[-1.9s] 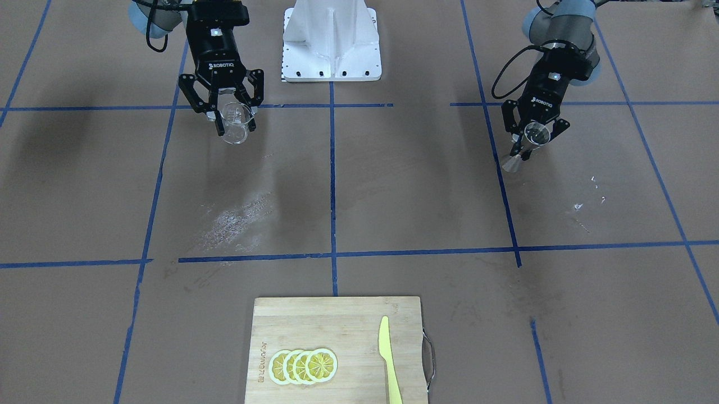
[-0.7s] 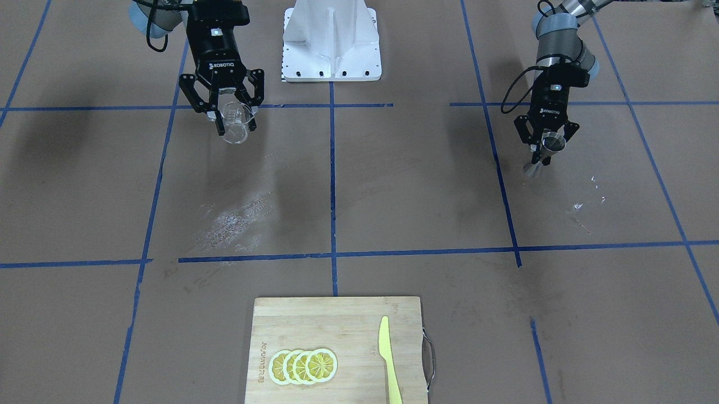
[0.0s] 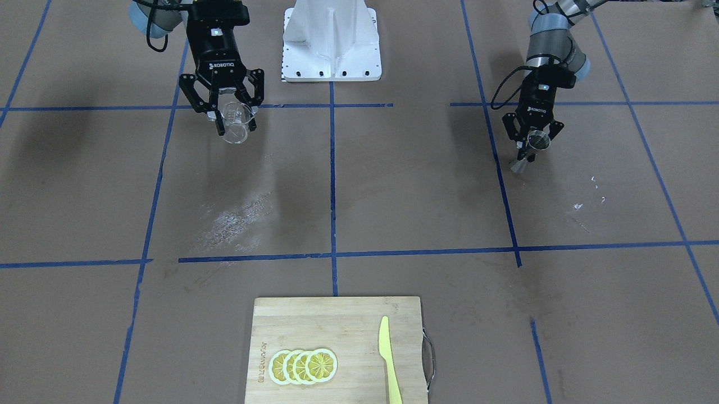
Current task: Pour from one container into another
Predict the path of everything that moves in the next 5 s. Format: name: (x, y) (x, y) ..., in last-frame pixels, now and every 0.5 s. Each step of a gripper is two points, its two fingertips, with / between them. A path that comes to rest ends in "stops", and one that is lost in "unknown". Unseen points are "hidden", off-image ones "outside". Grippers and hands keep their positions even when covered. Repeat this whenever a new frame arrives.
robot's left gripper: (530, 162)/(521, 160) (524, 162)/(516, 160) (518, 161)/(509, 159) (518, 162)/(509, 160) (519, 162)/(511, 160) (520, 162)/(511, 160) (520, 163)/(512, 161) (523, 163)/(510, 160) (533, 161)/(510, 157) (558, 152)/(520, 145) (555, 141)/(517, 133)

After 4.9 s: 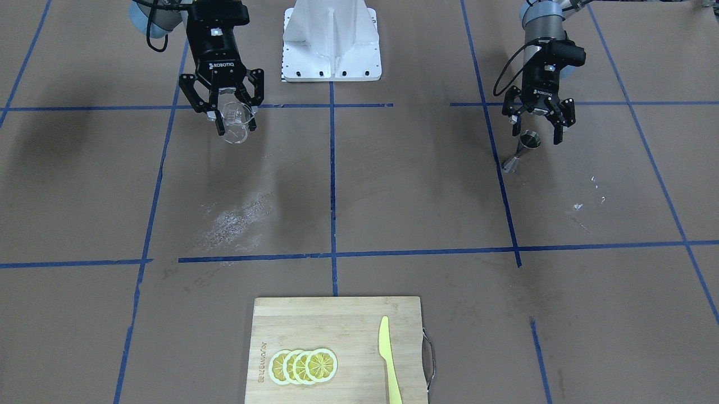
robot's left gripper: (556, 144)/(518, 136) (555, 127)/(514, 116) (562, 140)/(516, 125) (595, 184)/(545, 166) (698, 219)/(636, 197) outside outside outside outside outside outside

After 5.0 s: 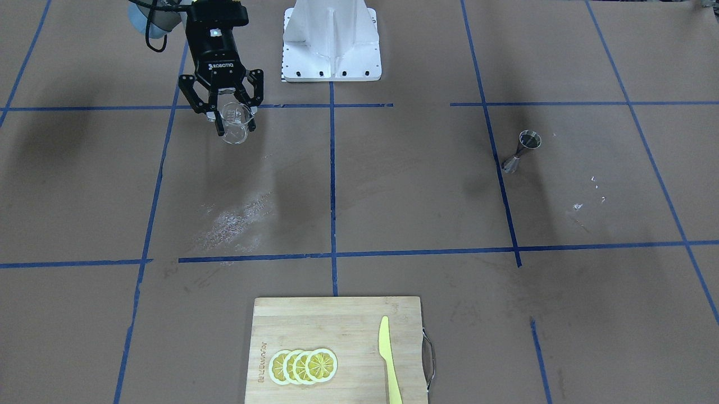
clear glass cup: (233, 122) (204, 130) (179, 138) (159, 146) (140, 154) (139, 158) (139, 162) stops
robot's right gripper: (250, 132)/(221, 136) (231, 136)/(203, 141) (181, 150)/(154, 154) (150, 168)/(125, 172) (152, 165)/(129, 169) (153, 170)/(130, 173) (156, 174)/(133, 178) (159, 177)/(137, 180) (167, 170)/(126, 176) stops

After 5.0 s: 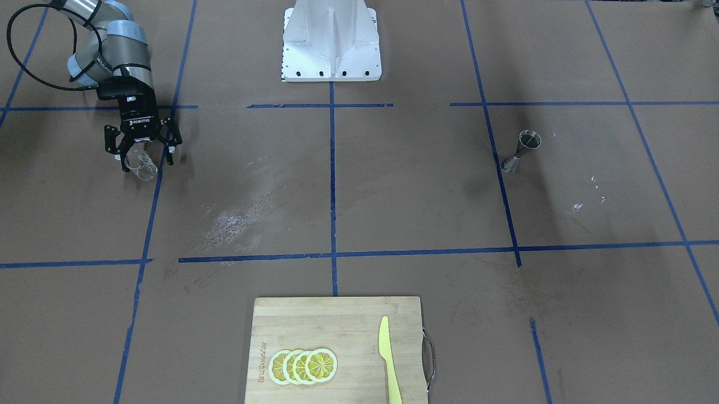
robot's right gripper: (169, 170)/(127, 176) (161, 171)/(119, 176) (161, 168)/(118, 174) (138, 187)/(90, 194) (66, 226)/(11, 234) outside outside outside outside outside outside

